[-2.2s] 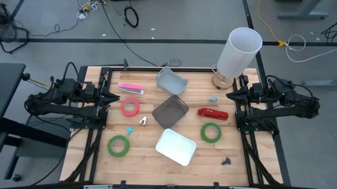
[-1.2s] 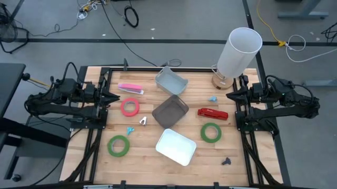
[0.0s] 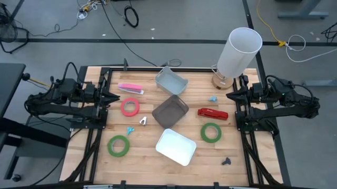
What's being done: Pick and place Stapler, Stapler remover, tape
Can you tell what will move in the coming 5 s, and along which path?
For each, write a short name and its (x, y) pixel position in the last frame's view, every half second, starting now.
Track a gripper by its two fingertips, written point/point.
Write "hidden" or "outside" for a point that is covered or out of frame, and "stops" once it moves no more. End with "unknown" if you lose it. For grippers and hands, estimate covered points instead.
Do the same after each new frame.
robot's right gripper: (226, 96)/(226, 95) (226, 96)/(226, 95) (226, 96)/(226, 95) (226, 96)/(226, 95) (219, 100)/(219, 99) (211, 105)/(211, 104) (208, 108)/(208, 105) (208, 112)/(209, 106) stops

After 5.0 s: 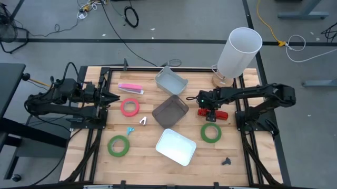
red stapler: (213, 113) (213, 113) (213, 113) (212, 113) (211, 111) (206, 106) (195, 100) (183, 99) (173, 98) (166, 102) (168, 104)
robot's right gripper: (206, 114)/(207, 106) (206, 114)/(207, 107) (206, 114)/(206, 110) (206, 114)/(206, 110) (207, 112)/(207, 109) (201, 105)/(201, 101) (190, 101)/(191, 97) (178, 97)/(179, 93) (171, 93)/(172, 89) (165, 101)/(165, 97) (167, 109)/(165, 104)

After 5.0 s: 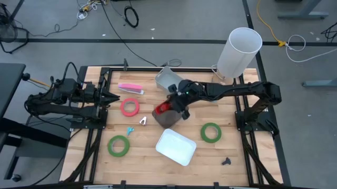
red stapler: (168, 104) (169, 106) (169, 105) (169, 106) (167, 108) (166, 111) stops

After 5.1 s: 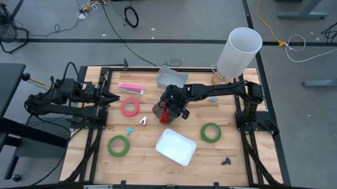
robot's right gripper: (169, 114)/(166, 111) (168, 113)/(167, 111) (168, 109)/(167, 108) (168, 104)/(167, 102) (171, 111)/(167, 104) (170, 114)/(164, 106) (169, 117)/(163, 110) (168, 117)/(162, 111) (167, 116)/(163, 112) (168, 114)/(165, 111) (170, 110)/(166, 106)

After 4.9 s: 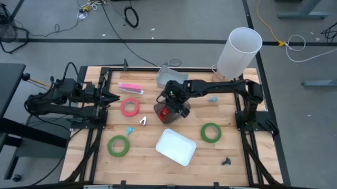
robot's right gripper: (169, 111)/(166, 107) (172, 109)/(169, 105) (176, 105)/(173, 102) (175, 105)/(172, 101) (175, 107)/(171, 101) (175, 109)/(170, 104) (173, 107)/(168, 101) (172, 106)/(168, 101) (172, 106)/(168, 101) (173, 106)/(169, 101) (179, 108)/(175, 102)

